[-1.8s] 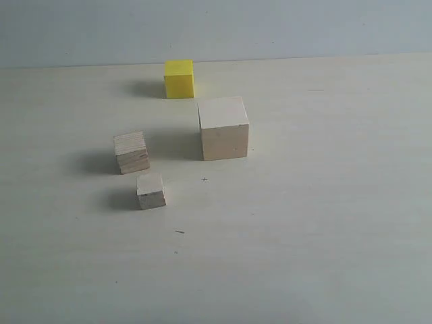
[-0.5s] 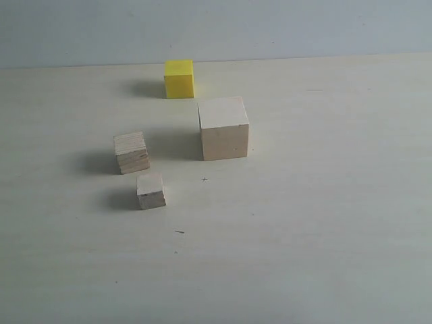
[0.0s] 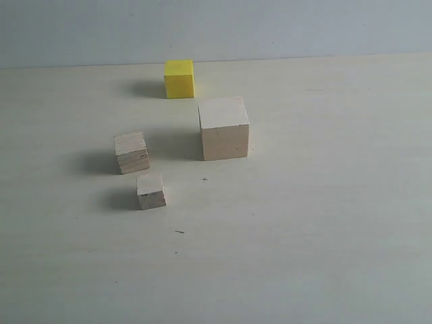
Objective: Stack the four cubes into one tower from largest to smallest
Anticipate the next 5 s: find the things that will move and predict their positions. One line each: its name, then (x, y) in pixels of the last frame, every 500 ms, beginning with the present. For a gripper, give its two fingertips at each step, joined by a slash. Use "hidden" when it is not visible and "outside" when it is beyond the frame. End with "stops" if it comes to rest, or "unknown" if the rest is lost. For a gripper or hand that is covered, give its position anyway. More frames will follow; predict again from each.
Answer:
robot's right gripper: outside outside outside (333, 46)/(368, 44) (248, 69)/(309, 80) (191, 76)/(251, 80) (195, 81)/(252, 84) (191, 108)/(244, 112) (194, 122)/(247, 123) (189, 115)/(245, 120) (183, 86)/(240, 85)

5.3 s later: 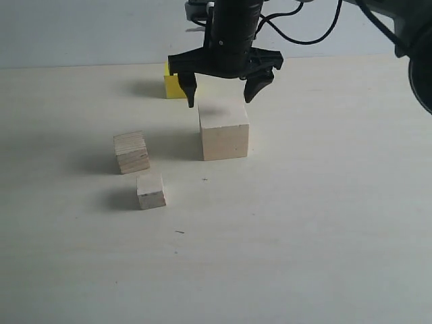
large pale wooden cube: (223, 128) (223, 128) (223, 128) (223, 128) (223, 128) (223, 128) (221, 129) (215, 133) (206, 134) (199, 129) (207, 146)
robot's right gripper: (191, 105)/(246, 102) (198, 119)/(250, 113) (200, 129)/(251, 123) (200, 139)/(249, 132) (198, 137)/(247, 132) (196, 135)/(246, 130) (199, 135)/(243, 130) (198, 140)/(242, 130) (177, 148)/(222, 138) (162, 131)/(212, 124) (177, 153)/(233, 154)

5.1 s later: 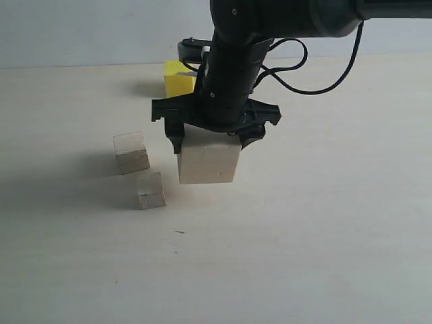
large pale wooden cube: (209, 151) (201, 151) (199, 151) (200, 159) stops
robot's right gripper: (176, 152)/(231, 153) (169, 152)/(222, 154) (171, 154)/(222, 155) (174, 163)/(225, 164) (175, 164)/(226, 165) (173, 165)/(227, 166) (169, 167)/(227, 168) (165, 153)/(225, 154) (167, 125)/(232, 126) (190, 85)/(211, 83) (206, 35)/(216, 32)

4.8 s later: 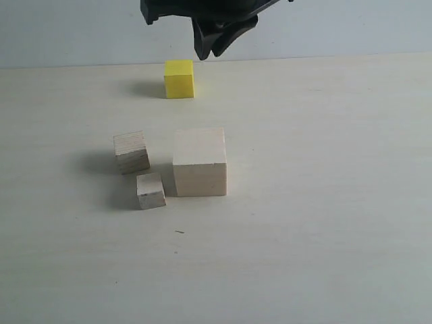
robot's left gripper: outside outside outside outside outside outside outside outside outside outside (153, 24)/(195, 26)
robot's right gripper: (195, 57)/(210, 54) outside outside outside outside outside outside outside (426, 2)/(426, 2) (427, 11)/(428, 11) (422, 15)/(422, 15)

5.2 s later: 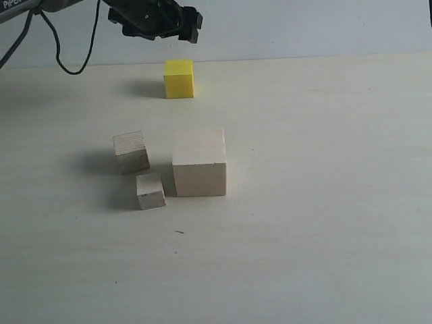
robot's left gripper: (154, 36)/(195, 38) (138, 41)/(178, 51) (135, 44)/(175, 53) (151, 40)/(191, 50) (138, 38)/(175, 57) (138, 52)/(172, 73) (145, 46)/(179, 64) (141, 44)/(175, 62) (147, 41)/(182, 57) (151, 57)/(186, 69) (154, 58)/(186, 68)

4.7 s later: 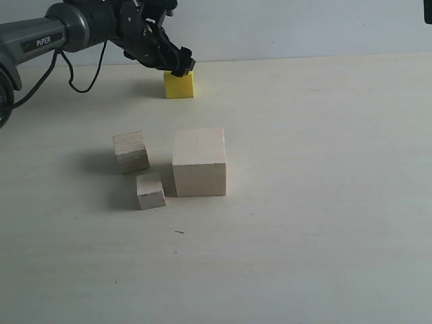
robot's left gripper: (151, 57)/(186, 69) (154, 53)/(187, 64) (152, 50)/(188, 62) (154, 54)/(187, 69) (174, 52)/(201, 70) (169, 42)/(199, 54) (169, 56)/(198, 68) (169, 59)/(198, 70) (171, 63)/(200, 73) stops

